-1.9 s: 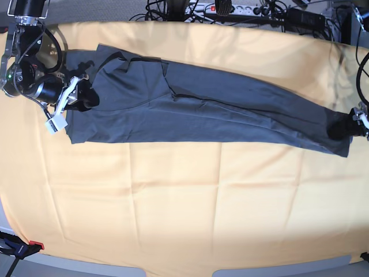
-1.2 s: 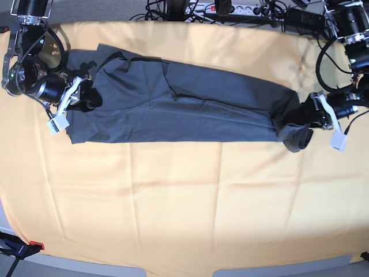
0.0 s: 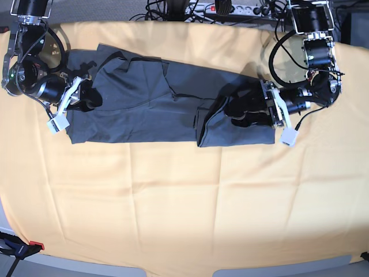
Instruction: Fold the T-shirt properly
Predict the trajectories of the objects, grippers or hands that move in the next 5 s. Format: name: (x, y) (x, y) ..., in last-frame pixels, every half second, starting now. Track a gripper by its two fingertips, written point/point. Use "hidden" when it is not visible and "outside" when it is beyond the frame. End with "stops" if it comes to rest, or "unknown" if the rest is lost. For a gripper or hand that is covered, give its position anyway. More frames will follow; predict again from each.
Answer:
dark blue-grey T-shirt: (164, 100) (163, 100) (163, 100) (163, 100) (163, 100) (161, 105) (130, 114) (140, 116) (161, 116) (171, 116) (172, 115)
robot's left gripper: (236, 123)/(228, 114) (230, 103)/(230, 103) (252, 130)/(252, 130) (255, 125)/(255, 125) (255, 126)/(255, 126) (258, 128)/(258, 128) (310, 142)/(310, 142) (305, 127)/(305, 127) (304, 119)/(303, 119) stops
robot's right gripper: (103, 106)/(96, 110) (101, 123)/(94, 127) (101, 122)/(94, 126) (73, 125)/(65, 127) (87, 101)/(73, 102) (90, 107)/(88, 107) (37, 139)/(35, 139) (100, 138)/(99, 140) (173, 130)/(171, 132) (225, 102)/(211, 128) (201, 141)/(186, 165)

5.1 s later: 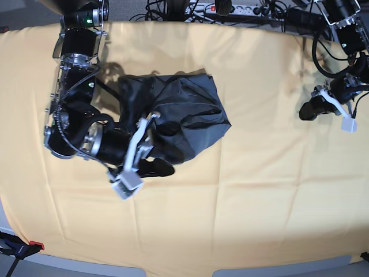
robot's right gripper: (183, 159)/(175, 169) (148, 142)/(146, 144) (188, 129)/(174, 149) (186, 133)/(179, 141) (202, 147)/(201, 148) (232, 167)/(231, 169) (248, 157)/(237, 177) (209, 110)/(203, 129) (186, 102)/(182, 109) (200, 97)/(200, 98) (238, 64)/(238, 65)

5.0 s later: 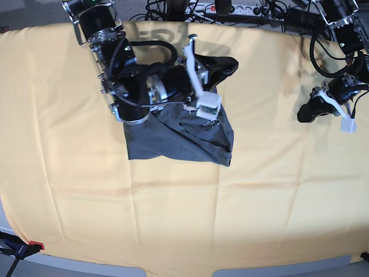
dark blue-grey T-shirt: (176, 119) (176, 119) (176, 119) (176, 119) (177, 118) (179, 115) stops
robot's left gripper: (301, 121)/(301, 121) (301, 121)/(301, 121) (301, 121)/(301, 121) (301, 121)/(301, 121) (299, 115)/(299, 115) (298, 108)/(298, 108) (298, 109)/(297, 109) (301, 115)/(301, 115) (233, 87)/(232, 86) (213, 68)/(213, 68) (224, 93)/(224, 93)
robot's right gripper: (238, 64)/(238, 65) (231, 73)/(229, 89) (209, 91)/(202, 117) (200, 91)/(197, 102) (209, 89)/(208, 90) (240, 87)/(240, 89) (247, 70)/(246, 76) (225, 146)/(225, 148) (168, 174)/(167, 174) (153, 157)/(153, 158) (152, 144)/(152, 144)

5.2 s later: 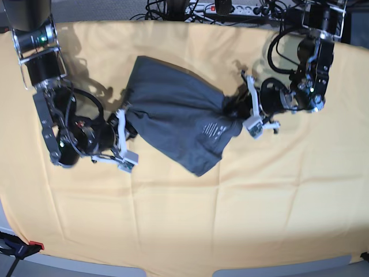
dark blue-grey T-shirt: (179, 114) (174, 124) (172, 123) (172, 123) (173, 123) (174, 123) (174, 123) (173, 122) stops
robot's left gripper: (230, 119)/(230, 119) (209, 159)/(209, 159) (233, 180)/(233, 180) (190, 157)/(189, 157) (178, 111)/(178, 110) (189, 111)/(189, 111) (181, 88)/(181, 88) (193, 67)/(193, 67) (203, 54)/(203, 54) (276, 100)/(276, 100) (317, 94)/(317, 94)
robot's right gripper: (140, 126)/(140, 127) (134, 82)/(133, 83) (105, 118)/(104, 118) (139, 110)/(139, 111) (130, 96)/(129, 96) (140, 102)/(140, 103) (150, 93)/(150, 94) (136, 97)/(135, 97) (105, 117)/(105, 118) (119, 100)/(118, 100) (153, 76)/(153, 77)

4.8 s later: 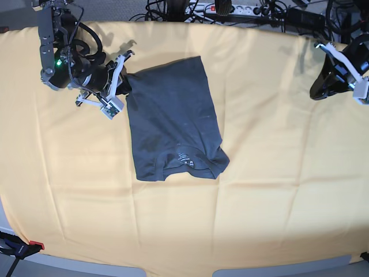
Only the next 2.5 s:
robot's left gripper: (314, 97)/(314, 97) (314, 94)/(314, 94) (304, 78)/(304, 77) (295, 25)/(295, 25) outside outside
robot's right gripper: (136, 88)/(135, 89) (149, 74)/(149, 75) (114, 78)/(113, 79) (69, 35)/(69, 35) outside outside

